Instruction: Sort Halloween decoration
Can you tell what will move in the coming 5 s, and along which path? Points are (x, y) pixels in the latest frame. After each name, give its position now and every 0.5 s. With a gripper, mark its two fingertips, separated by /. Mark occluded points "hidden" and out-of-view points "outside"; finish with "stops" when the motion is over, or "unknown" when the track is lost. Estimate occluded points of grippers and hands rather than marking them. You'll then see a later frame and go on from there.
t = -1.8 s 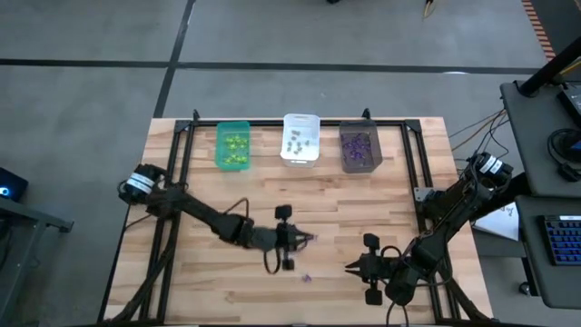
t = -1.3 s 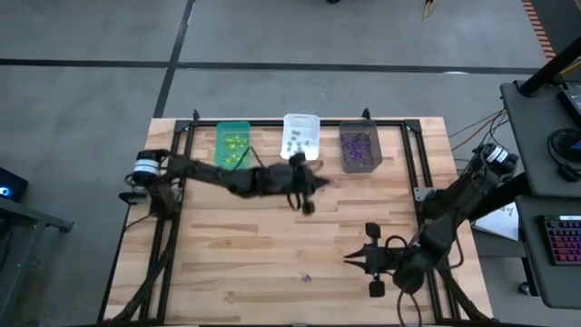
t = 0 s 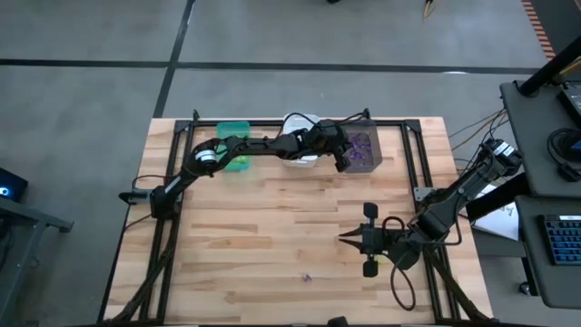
robot's left gripper: (351, 145)/(351, 145) (348, 144)/(350, 149) (346, 141)/(348, 147) (325, 167)/(326, 173) (298, 191)/(299, 198) (293, 196)/(294, 202) (293, 196)/(294, 202) (294, 197)/(295, 203) (294, 197)/(295, 203) (295, 197)/(296, 203) (296, 201)/(296, 208)
robot's right gripper: (340, 239)/(340, 237) (340, 239)/(340, 237) (341, 245)/(341, 243) (346, 247)/(347, 246) (356, 244)/(357, 243) (378, 252)/(379, 251) (375, 253)/(382, 248) (373, 256)/(380, 252) (374, 254)/(375, 253) (368, 250)/(369, 249) (336, 222)/(337, 221)

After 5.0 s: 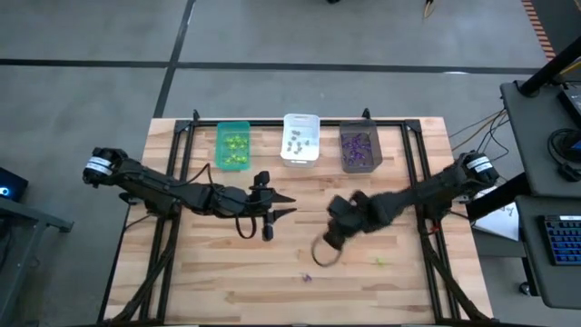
robot's left gripper: (296, 201)/(296, 208) (289, 210)/(289, 217) (286, 209)/(286, 216) (286, 205)/(286, 212) (285, 208)/(285, 215) (281, 215)/(282, 222) (286, 234)/(286, 241) (288, 234)/(288, 241) stops
robot's right gripper: (336, 222)/(337, 221) (300, 147)/(301, 146) (304, 126)/(305, 125) (303, 126)/(305, 124) (305, 132)/(309, 126) (313, 177)/(315, 171) (336, 239)/(336, 233) (371, 265)/(373, 262) (381, 265)/(386, 260) (379, 266)/(383, 261) (378, 264)/(381, 259)

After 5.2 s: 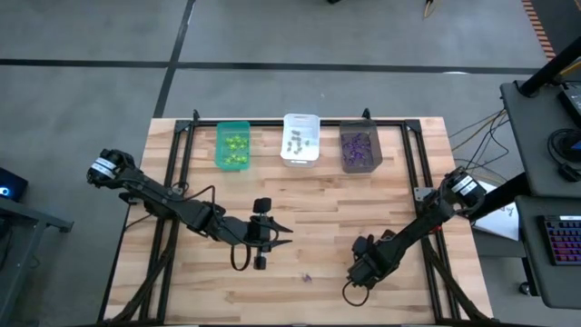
robot's left gripper: (292, 233)/(292, 240) (292, 233)/(292, 240) (293, 230)/(292, 238) (284, 217)/(285, 225) (277, 211)/(277, 219) (273, 202)/(274, 210) (270, 200)/(271, 208) (268, 199)/(270, 206) (267, 199)/(268, 206) (261, 210)/(262, 217) (259, 227)/(260, 235)
robot's right gripper: (377, 263)/(380, 259) (378, 261)/(378, 260) (350, 250)/(351, 249) (302, 209)/(302, 208) (271, 165)/(271, 164) (243, 152)/(243, 152) (240, 155)/(240, 154) (239, 157)/(240, 155) (242, 157)/(245, 150) (267, 168)/(268, 161) (282, 206)/(282, 200)

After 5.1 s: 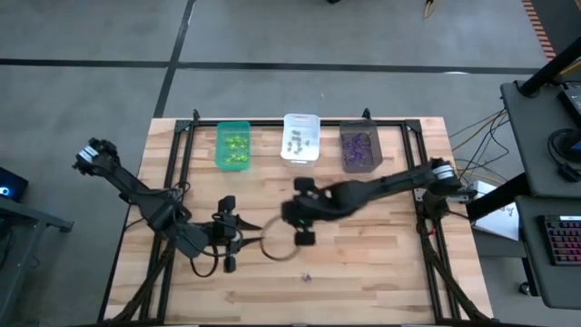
robot's left gripper: (261, 229)/(262, 237) (269, 234)/(269, 242) (282, 245)/(282, 252) (296, 267)/(295, 274) (302, 273)/(300, 285) (305, 272)/(304, 284) (306, 270)/(305, 281) stops
robot's right gripper: (288, 214)/(288, 207) (319, 242)/(319, 236) (333, 257)/(333, 252) (338, 266)/(338, 261) (340, 286)/(339, 282) (338, 290)/(337, 286) stops

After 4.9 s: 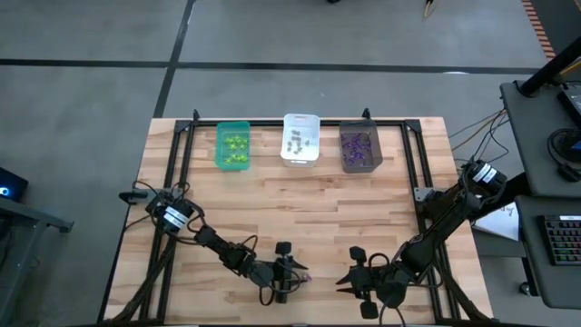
gray toy spider: (305, 278) (305, 276) (306, 275) (305, 250) (304, 207) (300, 166) (296, 143) stops
robot's left gripper: (308, 270)/(307, 280) (307, 272)/(307, 278) (308, 274)/(308, 276) (308, 270)/(308, 273) (305, 230)/(306, 233) (301, 162)/(302, 164) (289, 134)/(290, 135) (291, 134)/(292, 135) (293, 137)/(294, 139) (292, 136)/(296, 140) (298, 144)/(301, 148)
robot's right gripper: (338, 290)/(337, 286) (338, 291)/(337, 286) (338, 291)/(337, 286) (335, 287)/(335, 283) (328, 275)/(328, 271) (326, 267)/(326, 263) (323, 237)/(323, 233) (320, 225)/(321, 221) stops

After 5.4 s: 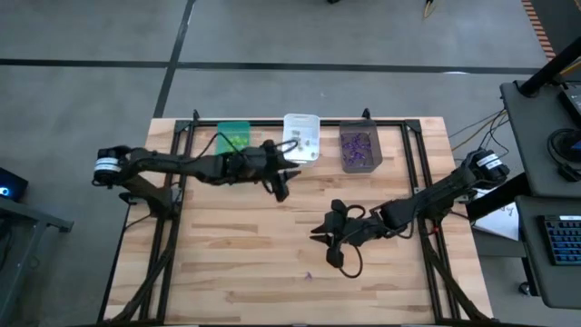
robot's left gripper: (298, 165)/(300, 170) (287, 186)/(288, 192) (273, 204)/(274, 210) (272, 203)/(274, 209) (273, 203)/(275, 209) (274, 204)/(276, 210) (277, 206)/(278, 212) (277, 206)/(279, 212) (277, 205)/(279, 211) (277, 205)/(279, 211) (275, 199)/(277, 205)
robot's right gripper: (311, 236)/(312, 232) (308, 247)/(309, 244) (312, 260)/(314, 256) (315, 274)/(317, 270) (311, 278)/(315, 271) (306, 279)/(309, 273) (307, 276)/(307, 276) (308, 269)/(308, 269) (311, 209)/(311, 209) (336, 144)/(336, 144) (355, 131)/(355, 131)

